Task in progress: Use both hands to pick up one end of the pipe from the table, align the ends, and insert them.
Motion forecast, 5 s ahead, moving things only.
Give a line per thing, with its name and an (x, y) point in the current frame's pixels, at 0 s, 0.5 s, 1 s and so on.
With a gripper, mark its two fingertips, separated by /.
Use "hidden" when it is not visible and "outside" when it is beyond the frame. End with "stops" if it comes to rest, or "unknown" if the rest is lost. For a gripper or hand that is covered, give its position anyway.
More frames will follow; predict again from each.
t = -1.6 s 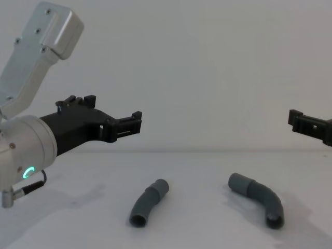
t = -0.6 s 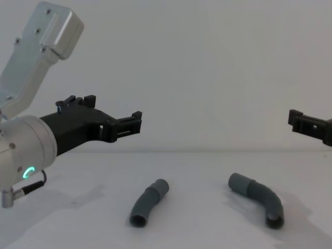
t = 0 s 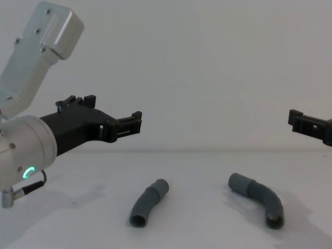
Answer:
left gripper: (139, 122)/(92, 103) (139, 122)/(92, 103) (139, 122)/(92, 103) (139, 124)/(92, 106) (140, 135)/(96, 120) (142, 146)/(99, 135) (153, 167)/(113, 155) (167, 174)/(127, 161) (177, 187)/(136, 173) (179, 194)/(139, 180) (178, 197)/(138, 184)
right gripper: (292, 119)/(331, 107) (292, 119)/(331, 107) (292, 119)/(331, 107) (290, 120)/(331, 109) (282, 127)/(325, 116) (274, 134)/(320, 123) (270, 143)/(314, 132) (264, 149)/(307, 138) (251, 162)/(292, 149) (242, 177)/(281, 160) (236, 191)/(272, 171)

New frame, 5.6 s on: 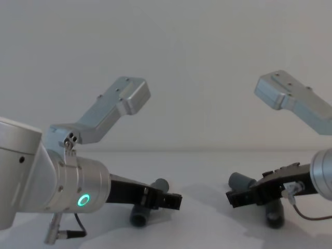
gray hose with white connector: (149, 201) (149, 201) (150, 202) (155, 203) (154, 204) (155, 200) (163, 179) (171, 158) (181, 140) (184, 127) (183, 121)
gray corrugated hose: (261, 196) (261, 196) (260, 197) (253, 198) (251, 198) (254, 194) (269, 178) (284, 163) (294, 143) (294, 129) (293, 125)
left gripper: (178, 202)/(139, 191) (181, 206)/(142, 193) (178, 207)/(145, 195) (170, 205)/(151, 197) (166, 203)/(155, 198) (168, 200)/(157, 193) (175, 181)/(165, 171) (183, 163)/(174, 149) (192, 145)/(185, 128) (193, 133)/(190, 114) (192, 127)/(191, 107)
right gripper: (229, 199)/(265, 180) (228, 201)/(262, 185) (227, 201)/(258, 188) (231, 199)/(250, 189) (238, 198)/(247, 188) (241, 194)/(250, 184) (256, 178)/(265, 168) (270, 161)/(281, 151) (276, 142)/(287, 129) (277, 130)/(284, 115) (276, 128)/(282, 111)

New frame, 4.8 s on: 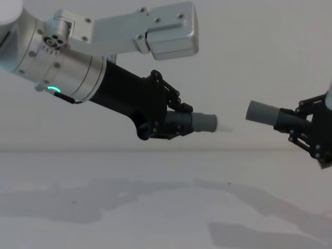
gray hose with white connector: (182, 123) (185, 119) (189, 109) (190, 101) (190, 99) stops
gray corrugated hose: (293, 125) (294, 124) (299, 121) (311, 117) (318, 113) (312, 107) (301, 99) (295, 95) (292, 97) stops
left gripper: (191, 129)/(190, 109) (194, 125)/(194, 104) (198, 116)/(198, 94) (201, 108)/(200, 86) (200, 106)/(200, 83) stops
right gripper: (276, 128)/(282, 111) (277, 128)/(283, 111) (283, 125)/(287, 108) (296, 122)/(299, 104) (303, 119)/(306, 100) (297, 114)/(300, 94) (286, 106)/(290, 85) (281, 102)/(284, 81) (278, 104)/(281, 84) (277, 106)/(279, 86) (278, 106)/(280, 87)

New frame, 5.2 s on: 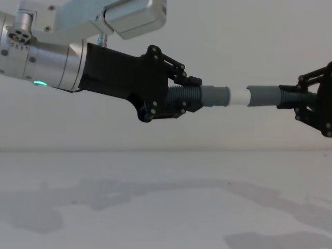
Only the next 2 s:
gray corrugated hose: (293, 100) (291, 100) (287, 96) (287, 93) (290, 92)
right gripper: (279, 106)/(281, 87) (276, 108)/(279, 88) (272, 104)/(275, 85) (272, 100)/(276, 80) (276, 100)/(279, 80)

